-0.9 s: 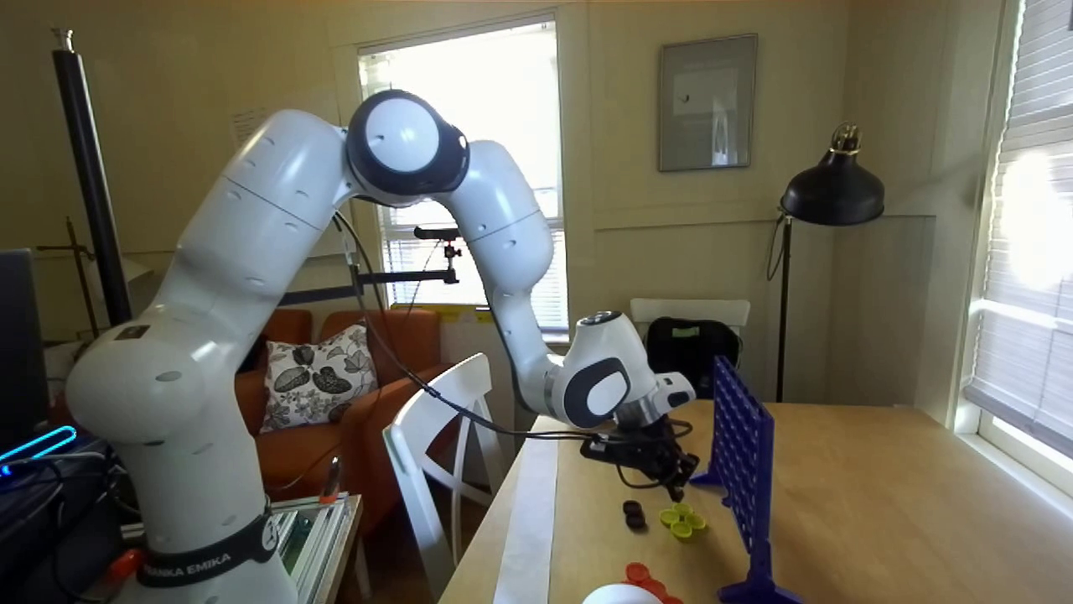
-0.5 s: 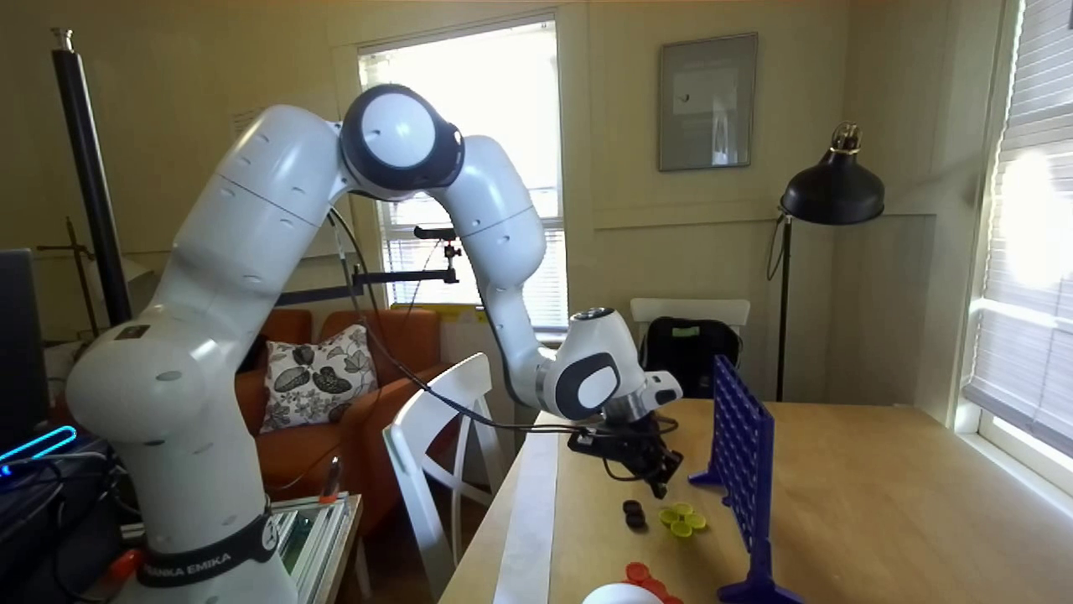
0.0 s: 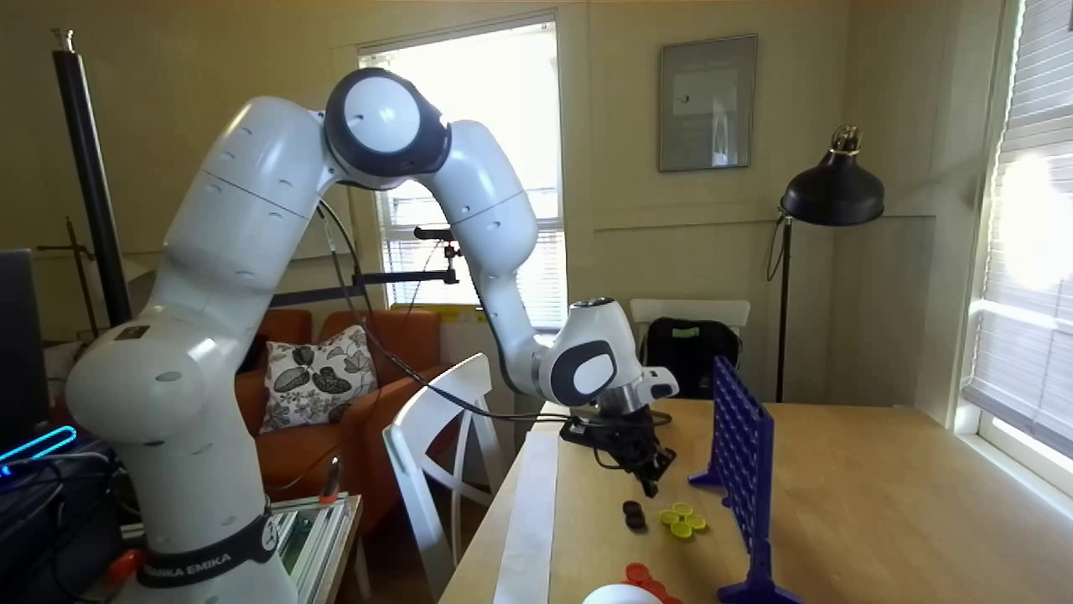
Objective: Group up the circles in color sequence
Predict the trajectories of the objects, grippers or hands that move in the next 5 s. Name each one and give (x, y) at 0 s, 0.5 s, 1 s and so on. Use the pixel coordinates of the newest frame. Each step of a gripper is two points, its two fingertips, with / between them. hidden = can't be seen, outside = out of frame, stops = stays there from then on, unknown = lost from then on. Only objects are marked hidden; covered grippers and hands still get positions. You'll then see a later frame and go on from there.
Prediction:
black disc: (632, 508) (632, 508) (632, 508) (631, 507) (625, 504) (613, 501) (602, 506) stops
gripper: (653, 492)/(652, 492) (638, 498)/(638, 498) (634, 505)/(634, 505) (630, 507)/(630, 507) (626, 503)/(625, 503) (613, 499)/(613, 499) (602, 506)/(602, 506) (607, 498)/(607, 498) (624, 500)/(624, 500) (630, 507)/(630, 507) (630, 515)/(630, 515)

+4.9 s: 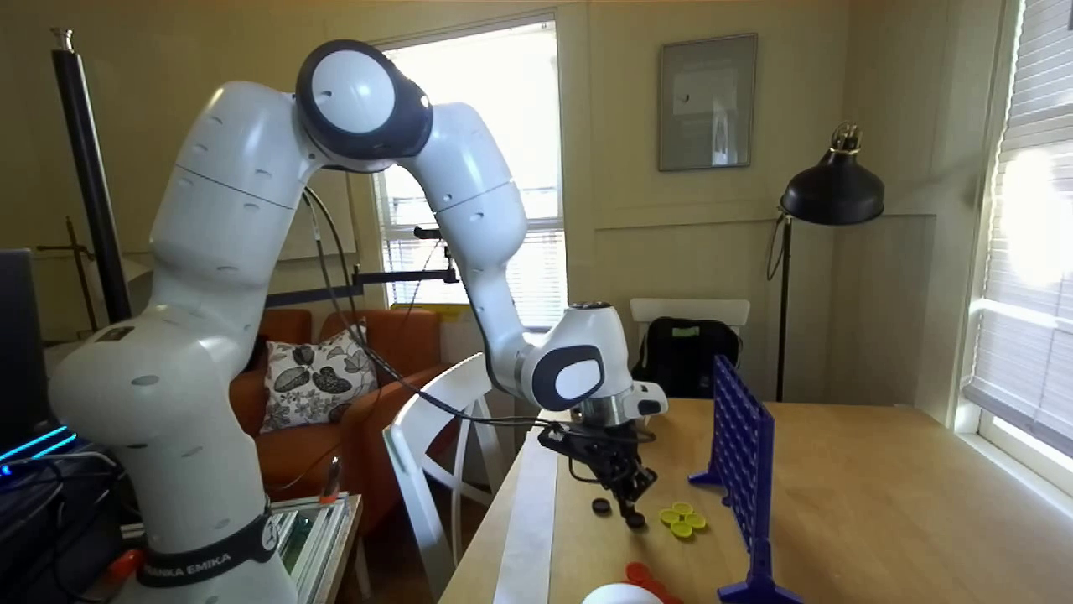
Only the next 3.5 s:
black disc: (635, 520) (635, 520) (633, 519) (630, 518) (623, 516) (616, 514) stops
gripper: (629, 514)/(629, 514) (637, 514)/(636, 514) (636, 518)/(635, 517) (629, 516)/(629, 516) (619, 512)/(618, 512) (615, 511)/(615, 511) (614, 503)/(611, 502) (637, 471)/(613, 463)

